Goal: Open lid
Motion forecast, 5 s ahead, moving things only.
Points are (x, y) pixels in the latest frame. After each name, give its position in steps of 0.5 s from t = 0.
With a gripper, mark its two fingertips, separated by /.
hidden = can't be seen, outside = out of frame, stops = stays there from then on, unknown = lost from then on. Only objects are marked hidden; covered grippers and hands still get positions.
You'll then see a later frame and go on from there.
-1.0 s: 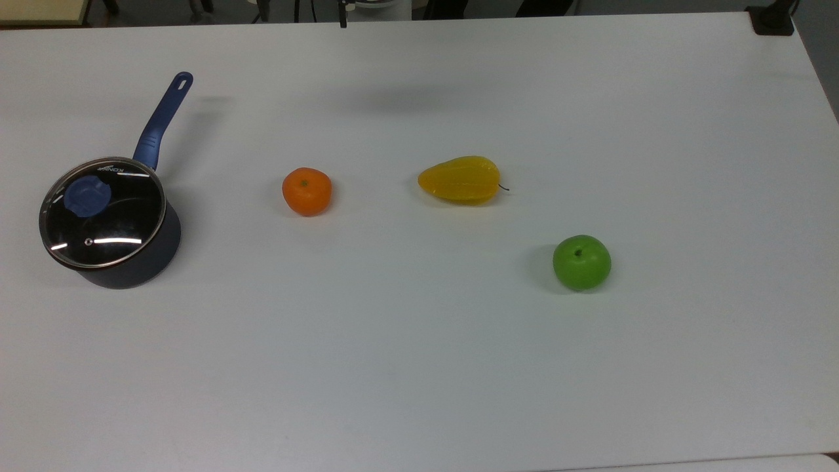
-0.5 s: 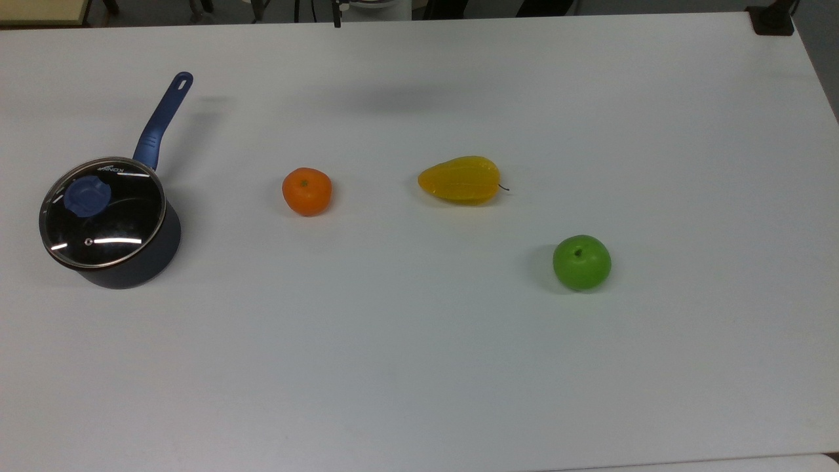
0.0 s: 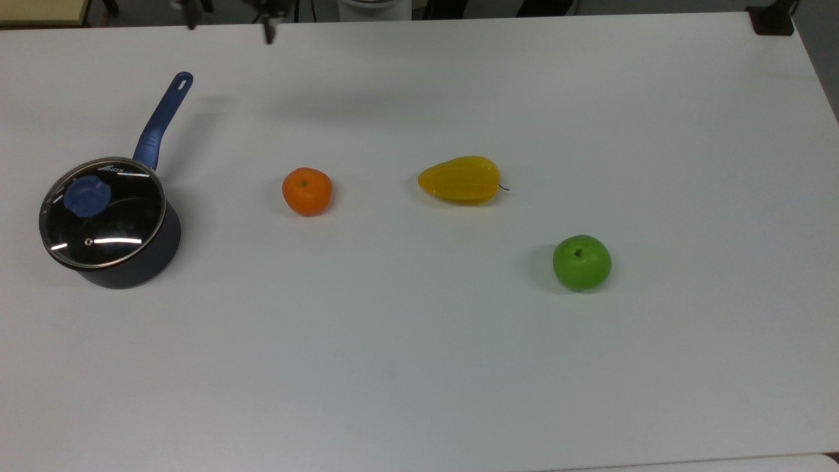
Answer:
glass lid with blue knob: (102, 212) (102, 212) (102, 212) (102, 212) (102, 212) (100, 212) (106, 215) (124, 220) (285, 245) (386, 248) (408, 262)
black two-finger gripper: (191, 28)/(269, 42) (85, 89)/(153, 114) (47, 144)/(110, 171) (57, 176)/(115, 203) (62, 184)/(119, 210) (65, 186)/(111, 206) (75, 188)/(114, 205) (93, 191)/(137, 212) (255, 220)/(303, 239) (362, 233)/(407, 246) (384, 248)/(431, 260)

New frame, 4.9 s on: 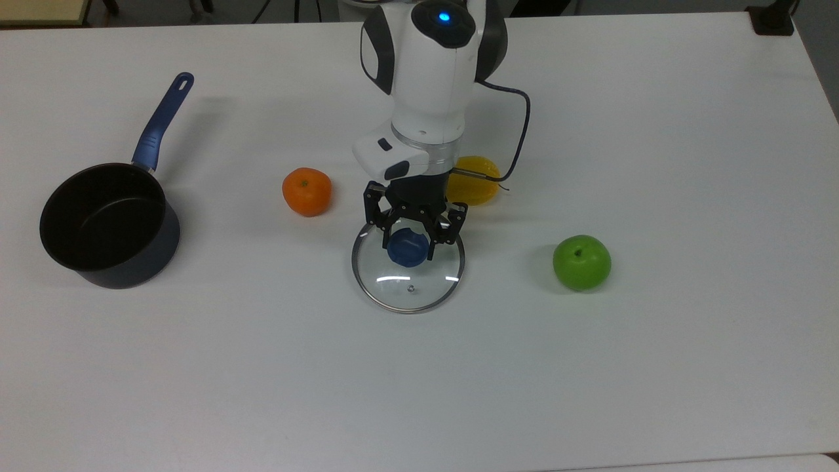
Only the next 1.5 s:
black two-finger gripper: (385, 248)/(430, 260) (380, 249)/(437, 264) (354, 245)/(420, 262) (305, 173)/(377, 192)

